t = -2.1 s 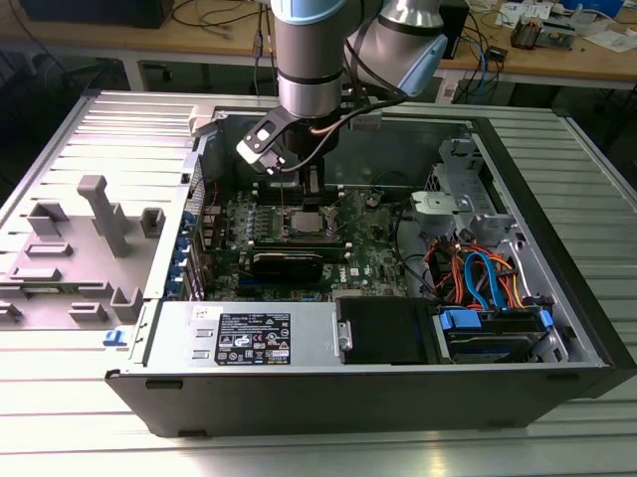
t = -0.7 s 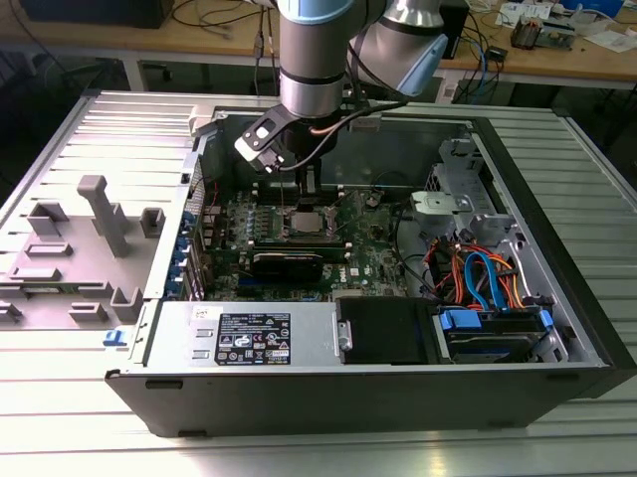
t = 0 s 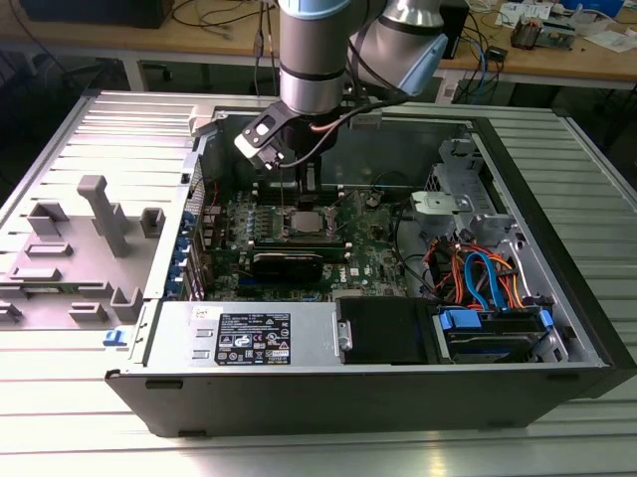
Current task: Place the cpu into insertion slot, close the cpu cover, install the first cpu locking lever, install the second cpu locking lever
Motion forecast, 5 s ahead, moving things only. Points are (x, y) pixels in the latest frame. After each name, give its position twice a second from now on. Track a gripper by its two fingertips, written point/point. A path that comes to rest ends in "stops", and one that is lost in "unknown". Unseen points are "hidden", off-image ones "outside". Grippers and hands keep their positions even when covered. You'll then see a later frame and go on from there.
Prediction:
gripper: (305, 208)/(305, 208) (305, 204)/(305, 204) (305, 201)/(305, 201) (305, 200)/(305, 200) (305, 200)/(305, 200) (306, 200)/(306, 200) (308, 201)/(308, 200) (308, 198)/(308, 198) stops

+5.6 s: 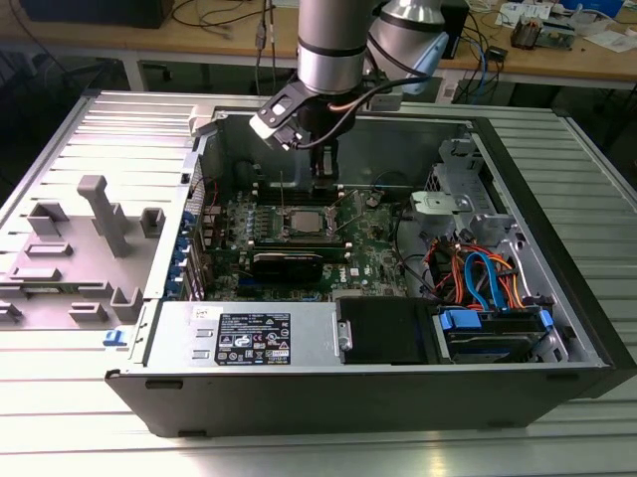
gripper: (317, 195)/(317, 195) (322, 195)/(322, 195) (326, 196)/(325, 195) (328, 196)/(328, 195) (330, 196)/(330, 195) (332, 196)/(332, 195) (333, 196)/(333, 195) (334, 196)/(334, 195) (338, 196)/(338, 196) (344, 196)/(344, 196) (347, 196)/(347, 196)

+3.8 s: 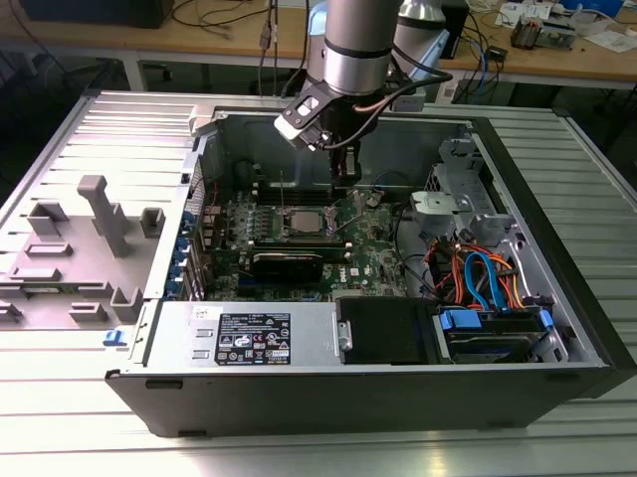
gripper: (336, 196)/(336, 195) (342, 196)/(342, 196) (346, 196)/(346, 196) (348, 196)/(348, 196) (349, 196)/(349, 196) (350, 196)/(350, 196) (352, 196)/(352, 196) (353, 196)/(353, 196) (354, 196)/(354, 196) (356, 196)/(356, 196) (360, 196)/(360, 196)

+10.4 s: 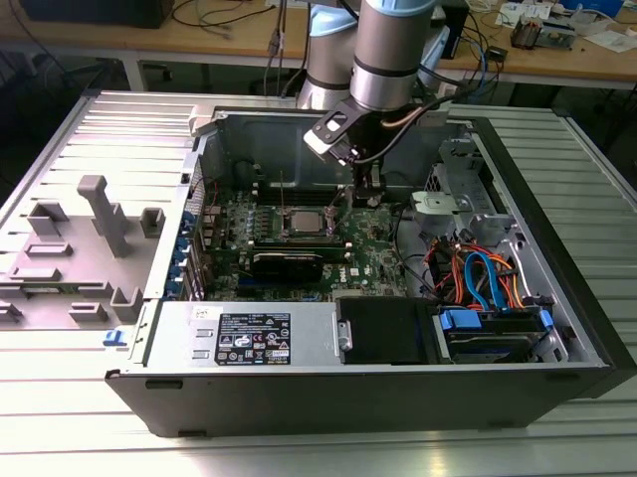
gripper: (359, 205)/(359, 205) (355, 205)/(355, 205) (352, 205)/(352, 205) (351, 205)/(351, 204) stops

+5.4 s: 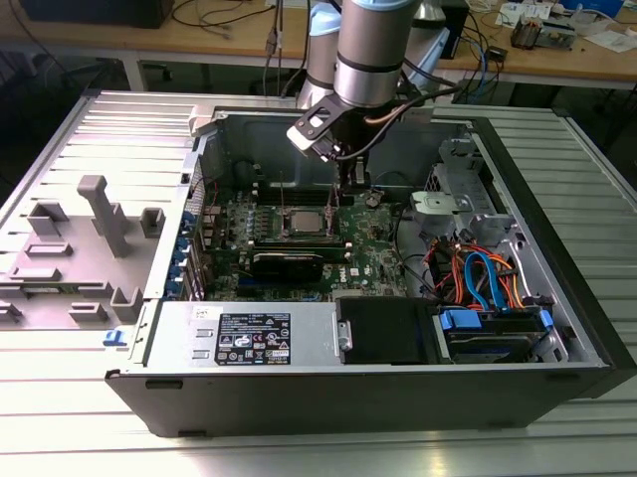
metal CPU socket cover: (331, 205) (325, 209) (318, 214) (312, 218) (308, 221) stops
gripper: (345, 202)/(345, 202) (343, 203)/(342, 202) (339, 203)/(339, 202) (338, 203)/(338, 202) (337, 203)/(337, 202) (329, 204)/(329, 204) (320, 207)/(320, 207) (311, 210)/(311, 209) (307, 211)/(307, 210) stops

